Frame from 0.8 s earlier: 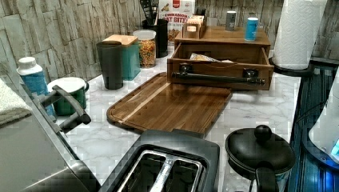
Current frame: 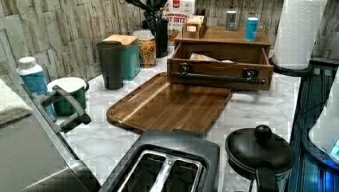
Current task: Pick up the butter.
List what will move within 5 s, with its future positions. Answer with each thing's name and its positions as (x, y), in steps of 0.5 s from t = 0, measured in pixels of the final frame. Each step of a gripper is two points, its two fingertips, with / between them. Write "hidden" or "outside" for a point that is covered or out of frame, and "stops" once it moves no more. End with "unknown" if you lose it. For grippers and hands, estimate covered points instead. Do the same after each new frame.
black robot gripper: (154, 36)/(158, 32) (181, 43)/(186, 39) (199, 31)/(210, 29) (209, 27)/(231, 27) (215, 34)/(236, 33) (221, 41)/(241, 40) (224, 48)/(244, 47) (223, 56)/(243, 55) (222, 65)/(242, 64) (226, 66)/(240, 64) (230, 67)/(238, 64)

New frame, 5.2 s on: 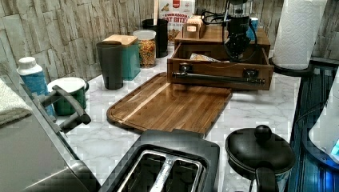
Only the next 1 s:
wrapped stick of butter: (234, 68) (233, 51) (243, 36)
black robot gripper: (232, 67)/(237, 64) (229, 54)/(235, 50) (238, 40)/(240, 36)

